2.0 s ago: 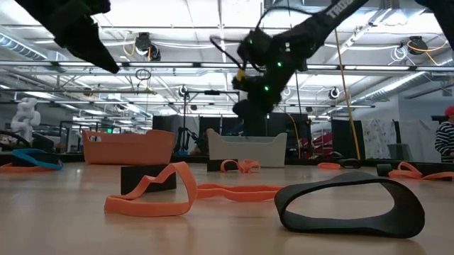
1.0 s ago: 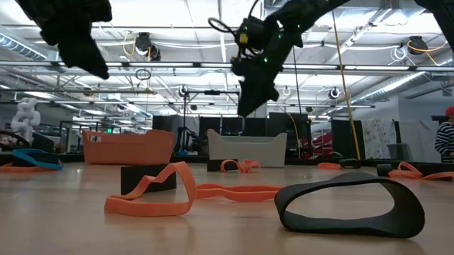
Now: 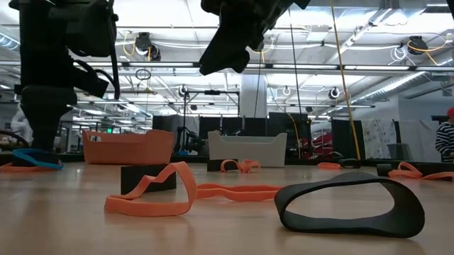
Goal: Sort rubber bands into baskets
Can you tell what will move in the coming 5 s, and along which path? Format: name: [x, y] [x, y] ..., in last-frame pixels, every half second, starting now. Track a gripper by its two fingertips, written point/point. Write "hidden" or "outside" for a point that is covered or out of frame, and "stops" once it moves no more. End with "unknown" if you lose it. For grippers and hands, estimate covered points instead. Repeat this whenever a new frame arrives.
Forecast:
blue rubber band: [38, 159] [36, 158] [33, 159] [36, 159] [40, 159] [42, 159] [42, 159] [44, 159] [61, 127] [80, 96] [113, 92]
wide black rubber band: [35, 160] [33, 159] [31, 160] [38, 160] [45, 161] [50, 161] [50, 161] [52, 161] stops
robot's left gripper: [45, 143]/[46, 147] [28, 153]/[29, 158] [27, 163]/[26, 165] [58, 129]/[58, 129] [56, 131]/[55, 133] [60, 137]/[59, 139] [55, 148]/[53, 151] [54, 150]/[53, 150] [75, 120]/[75, 120] [95, 84]/[95, 84] [131, 72]/[131, 72]
robot's right gripper: [203, 64]/[202, 72] [203, 68]/[202, 75] [203, 68]/[202, 75] [200, 66]/[200, 73] [203, 76]/[202, 82] [200, 82]/[199, 88] [200, 82]/[199, 88] [200, 82]/[199, 87] [200, 81]/[200, 87] [172, 65]/[174, 72] [153, 66]/[155, 72]

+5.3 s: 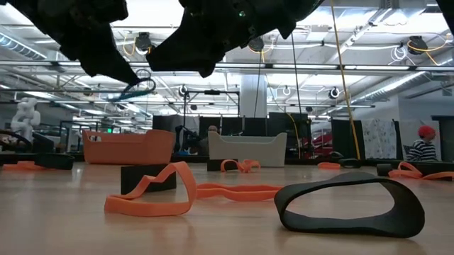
blue rubber band: [132, 90] [139, 87] [147, 85] [172, 80] [209, 73] [233, 99] [243, 127] hidden hidden hidden hidden
robot's left gripper: [137, 83]/[137, 83] [148, 75]/[148, 75] [149, 72]/[149, 72] [147, 83]/[145, 79] [136, 84]/[134, 83] [127, 90]/[124, 87] [126, 88]/[120, 85] [127, 85]/[120, 82] [157, 75]/[147, 72] [213, 127]/[207, 129] [241, 160]/[239, 167]
robot's right gripper: [149, 59]/[152, 66] [149, 61]/[155, 70] [158, 76]/[162, 82] [163, 83]/[163, 83] [207, 64]/[207, 64] [237, 95]/[237, 95] [248, 128]/[249, 128] [249, 121]/[254, 124] [255, 115]/[257, 121] [294, 135]/[294, 130] [311, 108]/[314, 108]

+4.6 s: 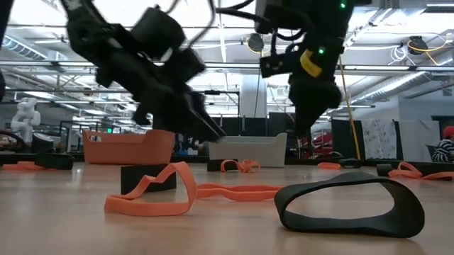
orange rubber band: [236, 166] [237, 166] [237, 159] [226, 127] [198, 101] [170, 115] [142, 129] hidden hidden hidden hidden
black rubber band: [223, 165] [222, 165] [218, 165] [213, 164] stops
robot's left gripper: [225, 138]/[219, 141] [236, 163]/[234, 170] [234, 167]/[232, 171] [241, 108]/[241, 108] [172, 103]/[172, 103] [141, 127]/[141, 127] [138, 129]/[138, 130] [134, 126]/[139, 129] [136, 128]/[141, 130] stops
robot's right gripper: [298, 136]/[298, 130] [318, 102]/[321, 103] [320, 86]/[323, 88] [307, 77]/[309, 81] [310, 78]/[311, 85] [307, 74]/[308, 82] [308, 85]/[309, 92] [339, 111]/[342, 116] [389, 124]/[394, 129] [414, 161]/[418, 160] [403, 160]/[409, 160]

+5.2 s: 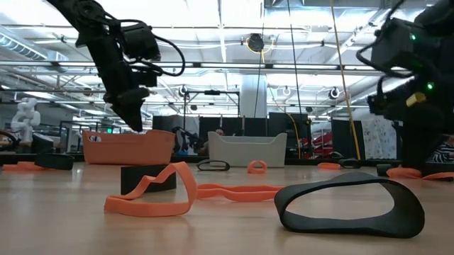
orange rubber band: [404, 172] [404, 166] [344, 106] [306, 60] [306, 64] [307, 64] [302, 66] [262, 65] [174, 93] [136, 128] hidden
robot's left gripper: [136, 129]/[139, 130] [144, 99]/[149, 98] [187, 50]/[185, 37] [236, 29]/[233, 11] [291, 60]/[294, 43] [307, 57]/[310, 43] [307, 55]/[307, 54] [264, 68]/[264, 67] [165, 90]/[165, 90] [134, 118]/[135, 119] [135, 120]/[138, 122]
robot's right gripper: [408, 171]/[413, 170] [396, 161]/[396, 161] [330, 103]/[331, 103] [293, 59]/[294, 59] [295, 61]/[295, 61] [296, 61]/[296, 61] [298, 60]/[298, 60] [307, 66]/[307, 72] stops

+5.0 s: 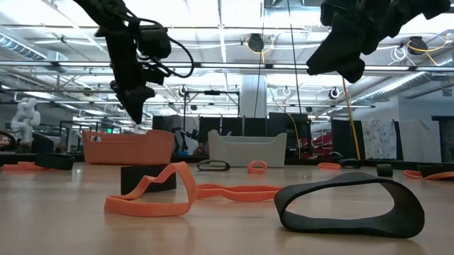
orange rubber band: [152, 191] [152, 191] [152, 191] [152, 191] [153, 191] [159, 192] [174, 133] [181, 59] [159, 93] [138, 120] hidden
robot's left gripper: [135, 120]/[138, 122] [166, 109]/[165, 104] [184, 19]/[164, 1] [197, 104]/[167, 92] [172, 175]/[137, 168] [164, 188]/[144, 186] [184, 118]/[184, 118] [191, 36]/[191, 36] [157, 89]/[157, 89] [134, 110]/[135, 111] [114, 113]/[116, 111]
robot's right gripper: [307, 67]/[307, 73] [307, 67]/[307, 73] [307, 66]/[307, 72] [305, 68]/[306, 74] [305, 87]/[306, 92] [300, 82]/[301, 87] stops

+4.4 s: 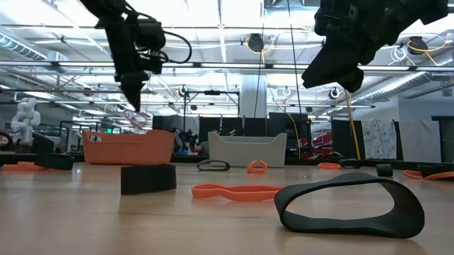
orange rubber band: [35, 166] [35, 166] [35, 166] [35, 166] [35, 166] [38, 163] [66, 120] [115, 110] [129, 128] hidden hidden
robot's left gripper: [136, 110]/[136, 110] [124, 113]/[126, 112] [52, 129]/[52, 127] [36, 154]/[35, 154] [27, 167]/[27, 167] [40, 162]/[40, 162] [67, 112]/[67, 112] [118, 101]/[118, 101] [126, 122]/[127, 122] [122, 122]/[123, 124] [82, 103]/[82, 97]

